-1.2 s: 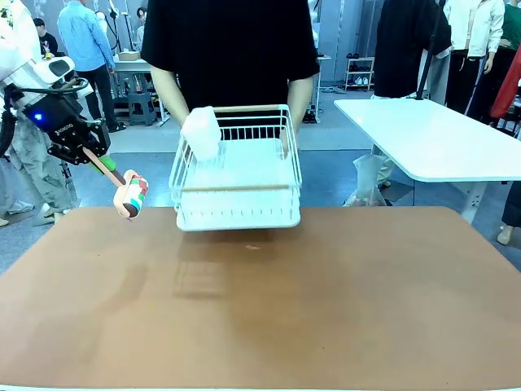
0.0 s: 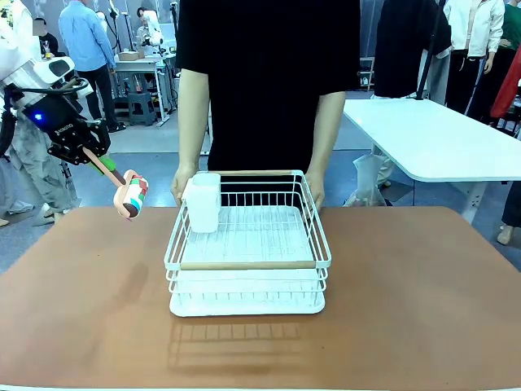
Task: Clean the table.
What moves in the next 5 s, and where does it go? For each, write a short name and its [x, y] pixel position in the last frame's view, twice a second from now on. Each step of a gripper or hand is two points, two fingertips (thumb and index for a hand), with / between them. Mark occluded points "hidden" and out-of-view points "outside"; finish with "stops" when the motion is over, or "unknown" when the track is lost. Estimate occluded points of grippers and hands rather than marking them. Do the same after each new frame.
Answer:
pink lint roller: [122, 187] [122, 187] [122, 187] [122, 187] [122, 187] [109, 200] [108, 208] [113, 212] [117, 222] [121, 237] [125, 241]
human hand on the left: [186, 194]/[180, 208] [186, 194]/[180, 208] [208, 187]/[201, 199] [211, 188]/[205, 200] [216, 190]/[211, 202] [192, 193]/[188, 203] [188, 193]/[184, 203] [197, 191]/[193, 202] [203, 191]/[198, 202] stops
human hand on the right: [311, 195]/[316, 212] [311, 195]/[316, 212] [314, 194]/[317, 203] [325, 199]/[331, 207] [311, 198]/[315, 207] [289, 196]/[293, 206] [287, 193]/[291, 204] [297, 191]/[301, 201] [304, 190]/[309, 200] stops
robot's left gripper: [112, 169]/[105, 172] [112, 169]/[105, 172] [112, 169]/[105, 172] [112, 169]/[105, 172] [112, 169]/[105, 172] [109, 175]/[102, 178] [75, 188]/[65, 192] [98, 202]/[91, 207] [108, 203]/[103, 209] [111, 221]/[107, 228] [116, 224]/[112, 231]

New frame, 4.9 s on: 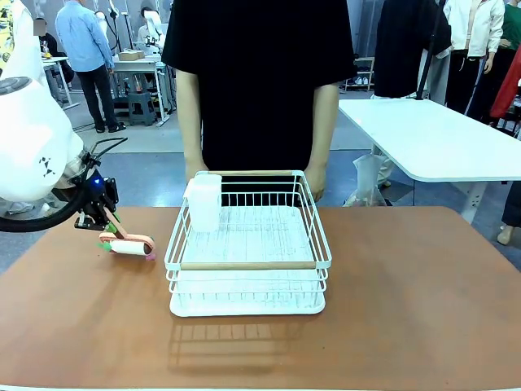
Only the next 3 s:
pink lint roller: [125, 239] [125, 244] [124, 246] [121, 251] [118, 260] stops
human hand on the right: [306, 191]/[310, 202] [305, 191]/[309, 202] [304, 191]/[308, 201] [302, 190]/[306, 200] [300, 188]/[304, 198] [298, 187]/[302, 197] [295, 185]/[299, 195]
robot's left gripper: [116, 223]/[112, 230] [119, 214]/[105, 239] [119, 212]/[103, 237] [103, 192]/[79, 223] [95, 183]/[68, 214] stops

